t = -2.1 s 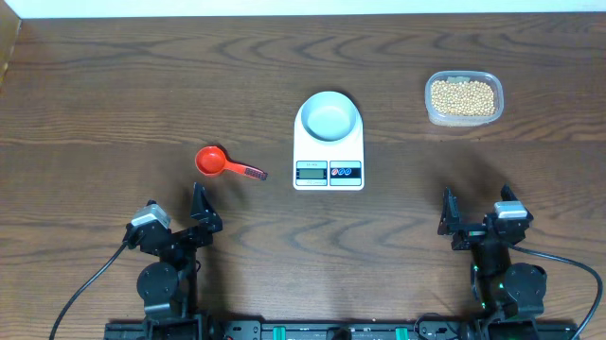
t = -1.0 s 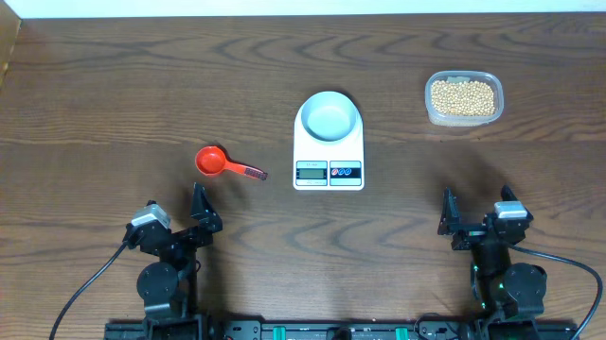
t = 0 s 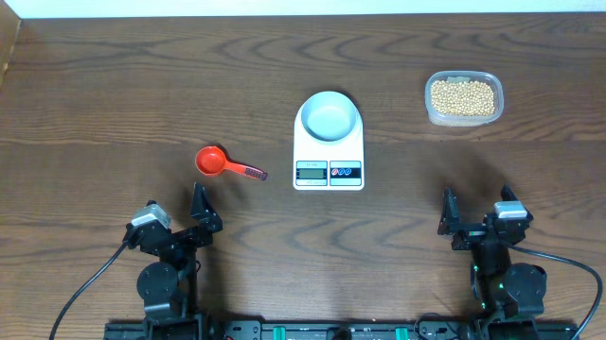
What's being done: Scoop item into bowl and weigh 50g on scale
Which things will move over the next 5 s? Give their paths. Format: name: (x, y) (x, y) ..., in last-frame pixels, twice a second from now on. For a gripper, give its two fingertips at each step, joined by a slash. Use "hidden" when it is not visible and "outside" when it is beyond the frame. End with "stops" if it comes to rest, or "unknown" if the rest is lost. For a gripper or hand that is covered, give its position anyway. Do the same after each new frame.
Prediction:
robot's left gripper: (155, 201)/(198, 186) (155, 201)/(198, 186) (155, 201)/(198, 186) (155, 201)/(198, 186) (155, 201)/(198, 186) (155, 201)/(198, 186) (149, 198)/(194, 183) (140, 194)/(186, 177) (138, 170)/(184, 149) (140, 153)/(185, 132) (144, 162)/(189, 140)

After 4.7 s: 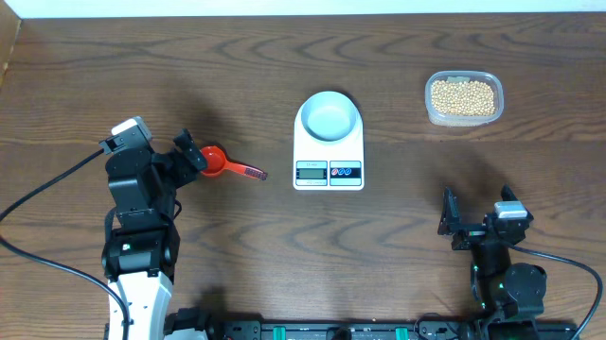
robot's left gripper: (141, 153)/(186, 132) (140, 160)/(186, 138) (135, 159)/(183, 135) (141, 154)/(188, 131) (140, 153)/(187, 131) (143, 155)/(184, 127) (155, 162)/(187, 132) (169, 163)/(200, 133) (173, 169)/(201, 138) (184, 175)/(208, 141) (199, 186)/(215, 163)

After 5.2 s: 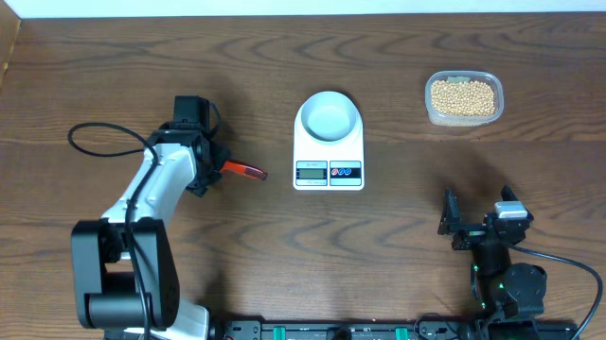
red measuring scoop: (226, 164) (226, 164) (227, 164) (228, 163) (227, 160) (222, 149) (219, 156) (221, 144) (218, 127) (212, 124) (211, 124)
robot's left gripper: (200, 182)/(216, 159) (202, 178)/(211, 164) (202, 175)/(210, 164) (206, 171)/(207, 170) (206, 170)/(207, 169) (202, 159)/(203, 157) (193, 165)/(193, 163) (198, 155)/(198, 153) (195, 137)/(195, 136) (186, 134)/(187, 132) (187, 135)/(187, 134)

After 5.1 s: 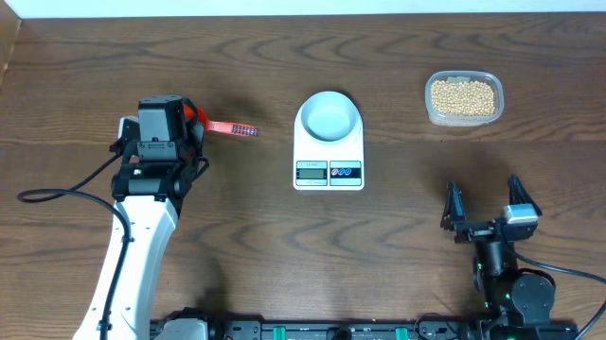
red measuring scoop: (211, 124) (212, 125) (214, 127) (217, 129) (248, 126) (294, 118) (317, 118) (334, 121) (344, 124) (348, 128) (349, 131)
robot's left gripper: (187, 135)/(187, 134) (188, 135)/(189, 134) (190, 137)/(190, 135) (194, 140)/(195, 139) (224, 141)/(224, 139) (277, 125)/(278, 123) (295, 120)/(295, 119) (316, 125)/(316, 124) (325, 127)/(326, 126) (331, 130)/(331, 129) (330, 132)/(331, 131)
robot's right gripper: (452, 181)/(508, 175) (437, 166)/(488, 158) (409, 134)/(448, 125) (382, 167)/(403, 140) (393, 141)/(417, 124) (368, 140)/(387, 127) (355, 147)/(371, 134) (357, 145)/(368, 136) (359, 144)/(366, 138) stops

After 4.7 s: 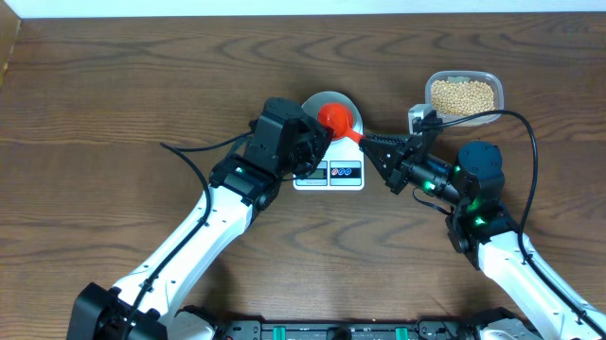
red measuring scoop: (349, 130) (349, 131) (349, 131) (351, 131) (369, 120) (388, 95) (397, 84) (403, 84) (409, 85) stops
robot's left gripper: (331, 132)/(331, 130) (330, 132)/(331, 131) (330, 132)/(331, 131) (329, 135)/(333, 128) (319, 134)/(328, 121) (297, 125)/(309, 113) (294, 128)/(312, 113) (288, 144)/(310, 125) (313, 143)/(314, 143) (330, 167)/(331, 167) (329, 176)/(331, 176)
robot's right gripper: (361, 142)/(364, 139) (362, 141)/(363, 140) (361, 142)/(361, 142) (362, 142)/(362, 142) (379, 129)/(379, 129) (403, 103)/(403, 103) (403, 74)/(403, 74) (419, 85)/(419, 85) (428, 93)/(428, 93) stops

